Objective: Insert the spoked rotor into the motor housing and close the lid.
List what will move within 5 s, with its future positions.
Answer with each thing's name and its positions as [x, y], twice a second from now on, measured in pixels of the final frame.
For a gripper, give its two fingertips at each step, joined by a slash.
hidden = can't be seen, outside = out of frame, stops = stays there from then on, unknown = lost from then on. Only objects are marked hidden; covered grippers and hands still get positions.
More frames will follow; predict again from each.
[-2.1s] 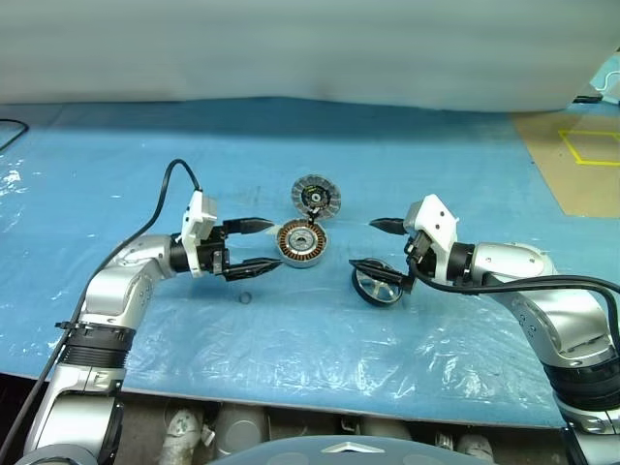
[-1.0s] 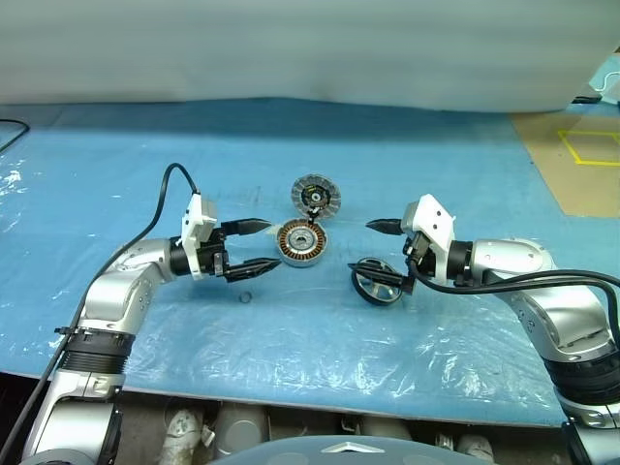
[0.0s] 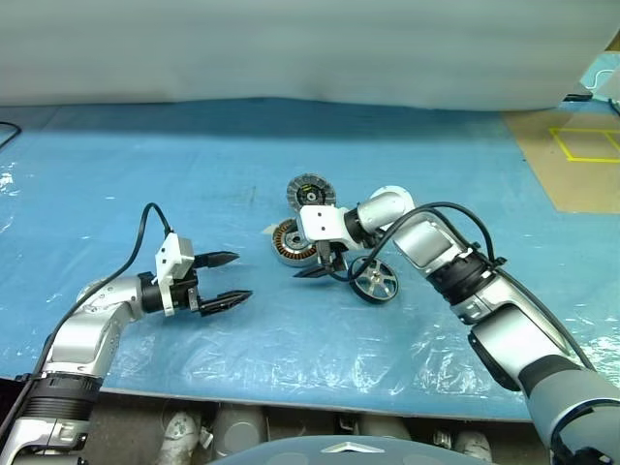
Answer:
motor housing with copper coils: [296, 241] [297, 241] [301, 242] [311, 259] [303, 274] [294, 289] [298, 289] stops
round motor lid: [311, 196] [312, 195] [315, 197] [313, 210] [305, 223] [297, 235] [299, 236] stops
left gripper: [239, 256]/[253, 293] [247, 252]/[263, 288] [256, 248]/[271, 286] [258, 247]/[272, 285] [258, 248]/[271, 286] [258, 250]/[269, 288] [251, 258]/[262, 298] [239, 266]/[251, 305] [240, 272]/[247, 312] [242, 281]/[250, 322] [241, 281]/[250, 323]
right gripper: [298, 235]/[293, 276] [302, 239]/[310, 276] [305, 241]/[321, 268] [312, 258]/[329, 280] [298, 266]/[328, 292] [285, 274]/[326, 303] [316, 250]/[337, 290] [374, 237]/[358, 273] [347, 267]/[343, 315] [346, 268]/[342, 315] [349, 260]/[340, 302]

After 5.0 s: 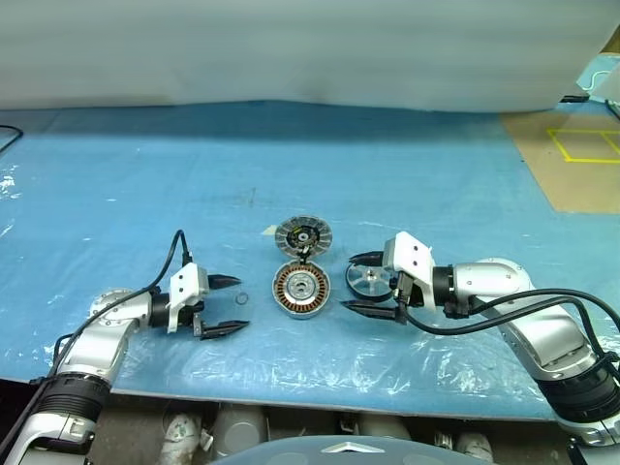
small metal ring: [241, 298] [242, 297] [249, 287] [275, 263] [295, 271] [302, 287] stops
left gripper: [241, 281]/[250, 323] [246, 286]/[249, 305] [253, 279]/[255, 292] [281, 255]/[281, 270] [299, 264]/[299, 278] [305, 279]/[303, 294] [311, 274]/[311, 289] [312, 277]/[312, 292] [307, 276]/[306, 292] stops
right gripper: [349, 260]/[340, 302] [351, 252]/[340, 293] [351, 245]/[338, 286] [355, 254]/[342, 297] [366, 256]/[352, 298] [381, 262]/[366, 304] [390, 262]/[371, 305] stops

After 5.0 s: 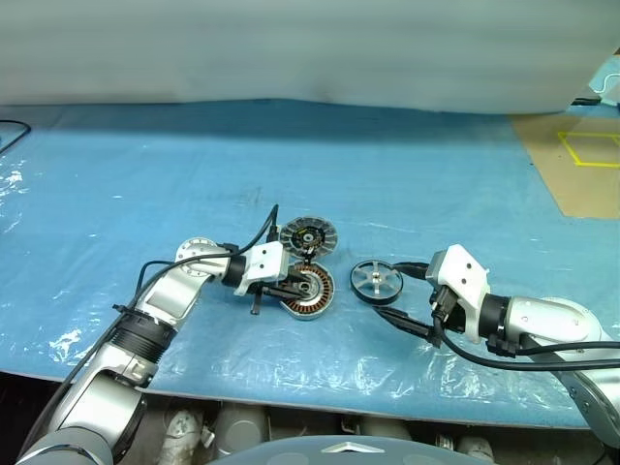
left gripper: [309, 280]/[307, 296] [298, 276]/[294, 306] [272, 283]/[272, 313] [262, 273]/[267, 299] [265, 271]/[270, 297] [270, 266]/[276, 294] [270, 272]/[273, 301] [270, 270]/[275, 299] [272, 271]/[275, 300] [279, 273]/[283, 302] [292, 276]/[296, 308]
right gripper: [391, 265]/[372, 307] [387, 263]/[370, 305] [369, 260]/[357, 298] [316, 268]/[314, 281] [296, 280]/[296, 285] [293, 287]/[294, 292] [292, 290]/[292, 294] [299, 266]/[299, 271] [297, 285]/[298, 290] [306, 281]/[307, 286] [350, 267]/[351, 272]

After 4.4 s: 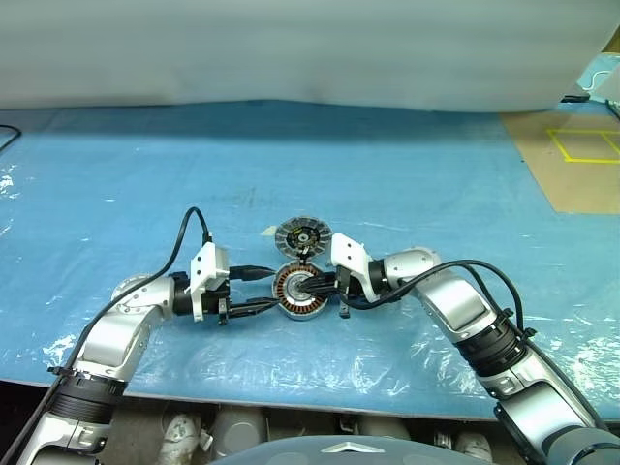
left gripper: [277, 272]/[280, 301] [289, 276]/[293, 307] [301, 279]/[306, 312] [308, 283]/[310, 317] stops
right gripper: [297, 284]/[298, 289] [341, 270]/[342, 275] [386, 256]/[386, 261] [365, 241]/[378, 286] [362, 257]/[381, 292] [374, 269]/[381, 277] [371, 266]/[378, 279] [363, 265]/[374, 282] [356, 263]/[377, 288] [351, 258]/[379, 291] [353, 267]/[373, 289]

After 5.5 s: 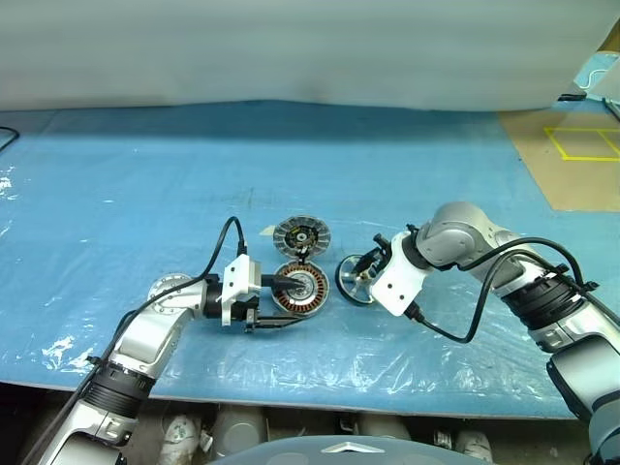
spoked rotor: [360, 279] [363, 275] [354, 272] [319, 274] [310, 275] [309, 276] [312, 279] [315, 281] [304, 289] stops
left gripper: [305, 285]/[307, 318] [308, 266]/[312, 297] [289, 241]/[292, 269] [280, 255]/[281, 285] [276, 269]/[278, 299] [269, 280]/[271, 310] [273, 282]/[275, 312] [277, 283]/[279, 314] stops
right gripper: [353, 270]/[373, 288] [358, 265]/[373, 286] [356, 259]/[361, 282] [323, 259]/[327, 283] [313, 261]/[317, 283] [311, 263]/[315, 284] [314, 265]/[319, 285] [316, 266]/[323, 287] [308, 266]/[320, 292] [302, 275]/[309, 290] [296, 283]/[297, 288]

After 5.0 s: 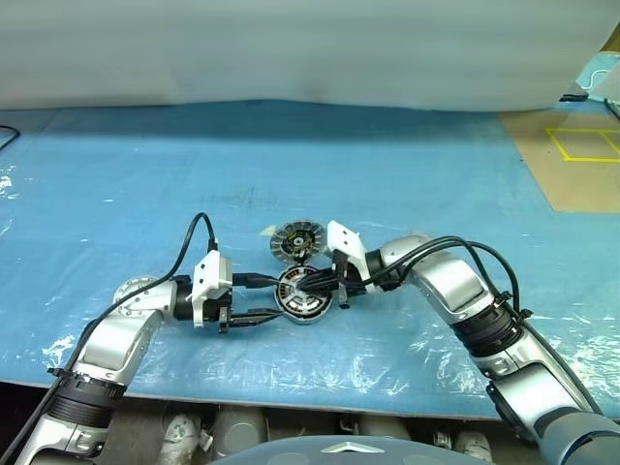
round motor lid: [297, 241] [297, 242] [297, 242] [297, 242] [297, 242] [297, 242] [298, 251] [304, 287] stops
left gripper: [280, 281]/[283, 312] [280, 281]/[284, 312] [281, 273]/[283, 304] [281, 273]/[284, 304] [277, 267]/[281, 297] [261, 251]/[266, 279] [251, 245]/[256, 272] [252, 247]/[258, 275] [261, 252]/[264, 280] [271, 278]/[274, 309] [270, 283]/[273, 314]
right gripper: [296, 283]/[297, 288] [294, 283]/[295, 287] [297, 286]/[298, 291] [296, 294]/[297, 299] [292, 262]/[294, 267] [335, 231]/[336, 235] [297, 222]/[298, 226] [303, 267]/[305, 272] [315, 279]/[316, 284] [309, 259]/[312, 297] [302, 260]/[304, 306]

